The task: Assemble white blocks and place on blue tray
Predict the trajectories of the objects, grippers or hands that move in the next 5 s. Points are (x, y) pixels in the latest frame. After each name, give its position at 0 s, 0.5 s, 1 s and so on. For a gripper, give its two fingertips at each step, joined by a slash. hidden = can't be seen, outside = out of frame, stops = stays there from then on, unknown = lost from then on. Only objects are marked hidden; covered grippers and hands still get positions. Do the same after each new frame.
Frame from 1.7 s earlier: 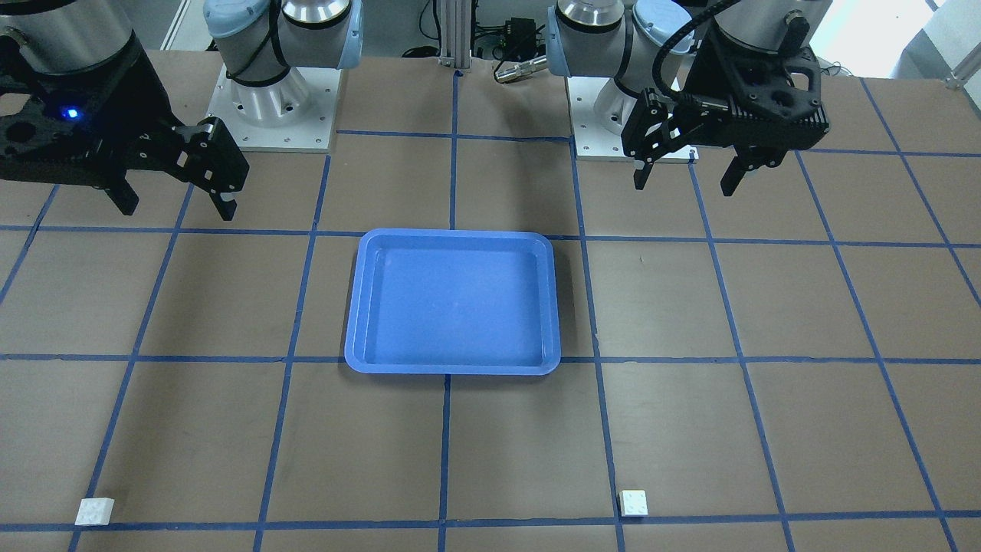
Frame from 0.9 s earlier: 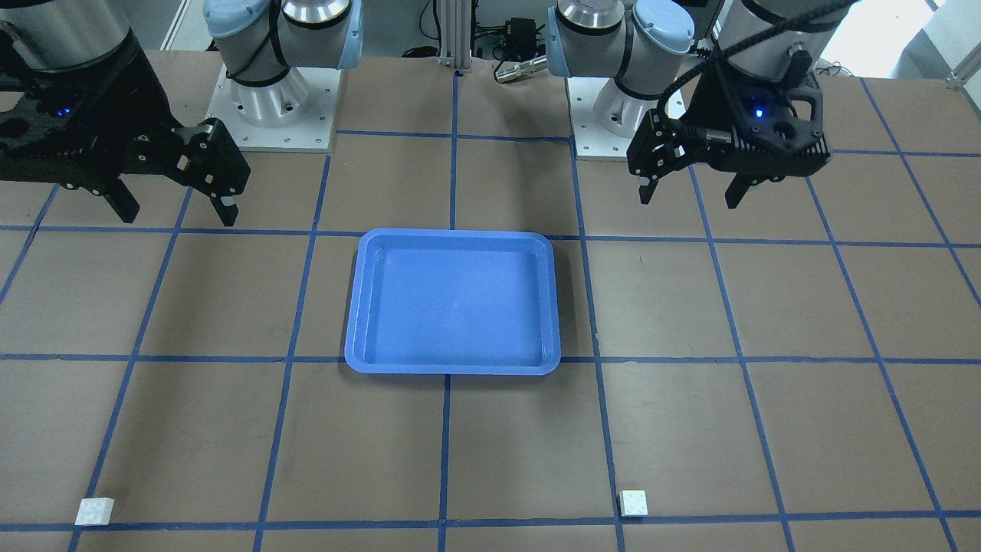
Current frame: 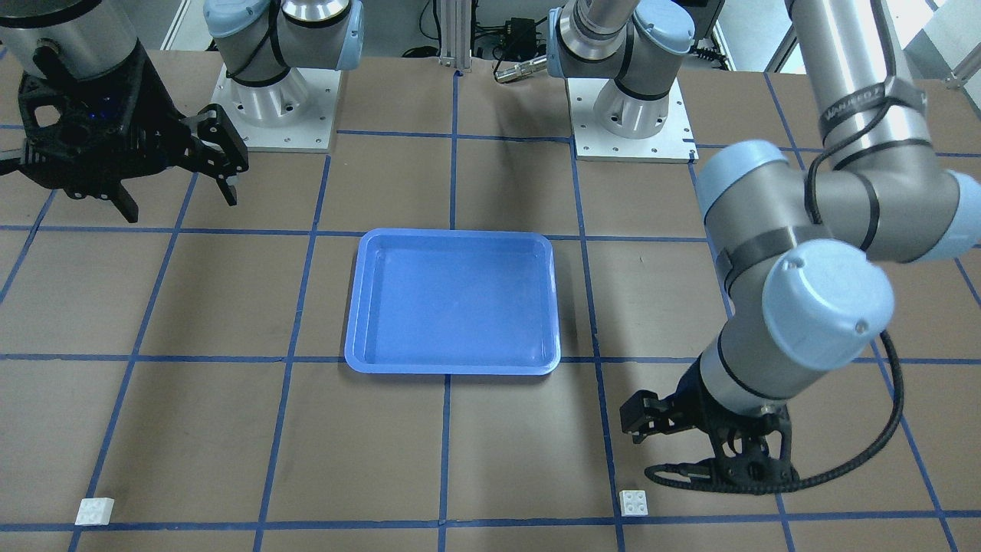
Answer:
white block: (633, 503) (633, 503) (633, 503) (626, 493) (617, 478) (607, 463) hidden hidden hidden hidden hidden
robot's left gripper: (709, 437)/(637, 434) (693, 497)/(628, 493) (675, 499)/(618, 496) (664, 504)/(615, 504) (648, 507)/(623, 507) (623, 479)/(600, 478) (554, 369)/(531, 367) (483, 322)/(461, 322) (467, 307)/(447, 307) (467, 308)/(446, 308) (482, 306)/(431, 306)
robot's right gripper: (227, 201)/(137, 216) (149, 199)/(58, 229) (84, 192)/outside (26, 201)/outside outside (10, 368)/outside (36, 449)/outside (62, 468)/(22, 536) (63, 473)/(35, 543) (84, 478)/(65, 547) (93, 483)/(76, 547)

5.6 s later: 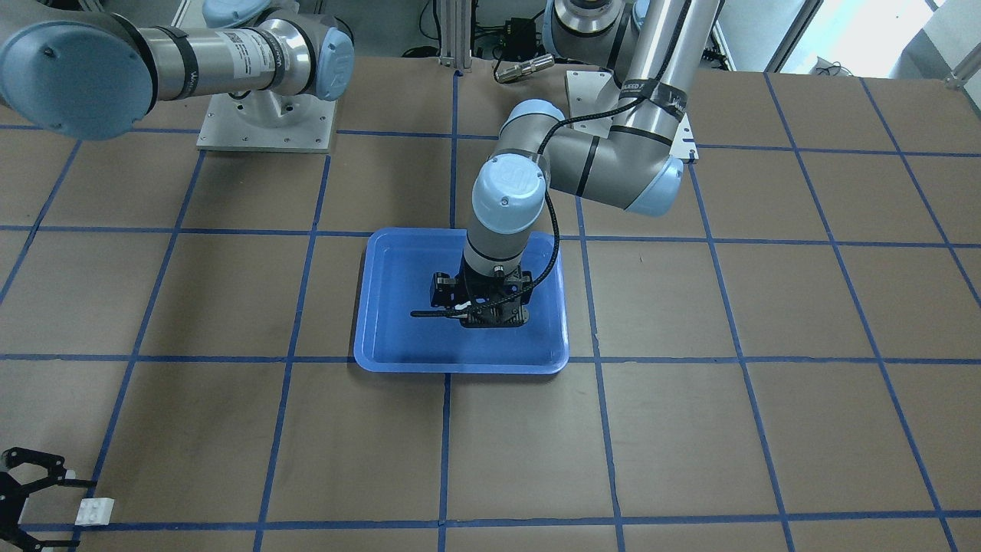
white block: (95, 511) (95, 511) (95, 511) (129, 480) (163, 449) (202, 417) (282, 375) (361, 333) (408, 308) (421, 302) (433, 298)
robot's left gripper: (501, 311)/(449, 312) (494, 310)/(478, 310) (486, 311)/(486, 311) (484, 311)/(483, 311) stops
robot's right gripper: (93, 487)/(77, 541) (96, 487)/(78, 542) (101, 488)/(85, 538) (97, 499)/(89, 526) (121, 474)/(116, 503) (210, 396)/(212, 423) (310, 343)/(313, 367) (379, 317)/(379, 337) (415, 296)/(416, 315) (425, 293)/(426, 311) (437, 288)/(437, 307)

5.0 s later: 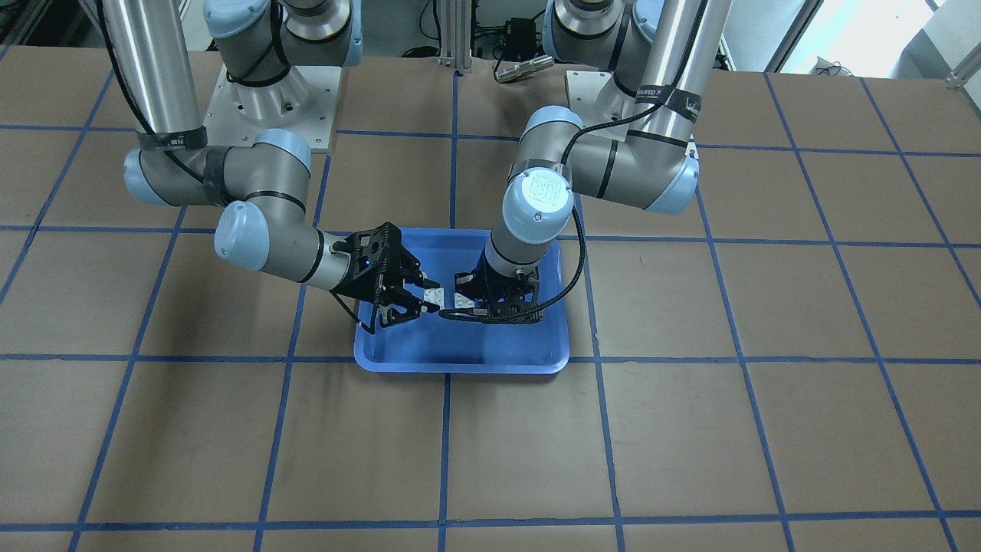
robot's right gripper: (437, 288)/(437, 307) (440, 292)/(439, 311) (447, 290)/(447, 309) (448, 291)/(447, 310) (448, 291)/(447, 310) (445, 280)/(443, 322) (441, 280)/(436, 329) (411, 269)/(397, 320) (365, 232)/(338, 286) (337, 203)/(289, 258) (303, 193)/(229, 230)

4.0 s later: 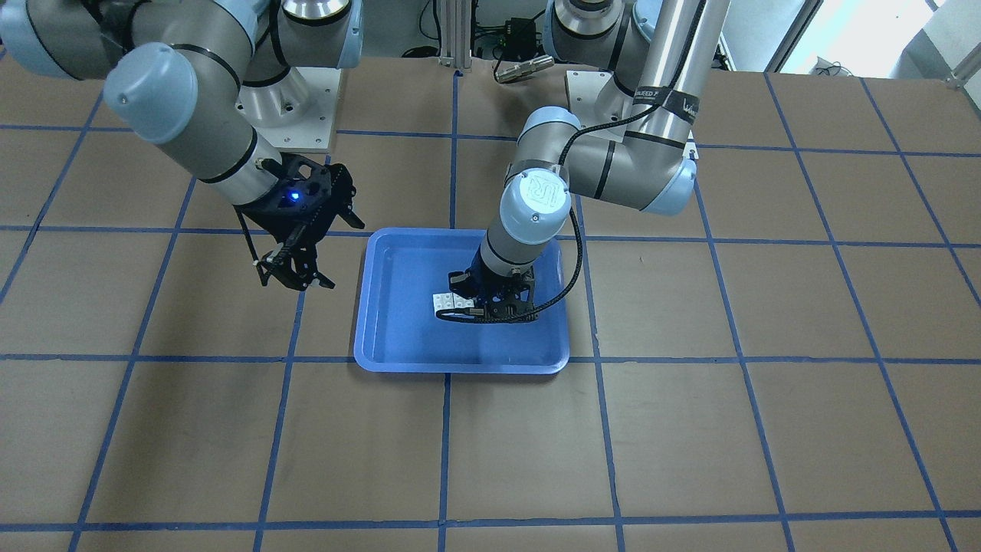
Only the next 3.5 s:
robot's left gripper: (477, 301)/(476, 301) (473, 300)/(473, 300) (479, 312)/(479, 312) (550, 309)/(549, 309) (666, 255)/(655, 254) (722, 205)/(647, 198) (751, 192)/(673, 190) (750, 196)/(672, 194)
robot's right gripper: (362, 230)/(334, 285) (336, 201)/(287, 256) (300, 193)/(224, 227) (274, 185)/(190, 195) (256, 194)/(171, 192) (251, 199)/(165, 195) stops

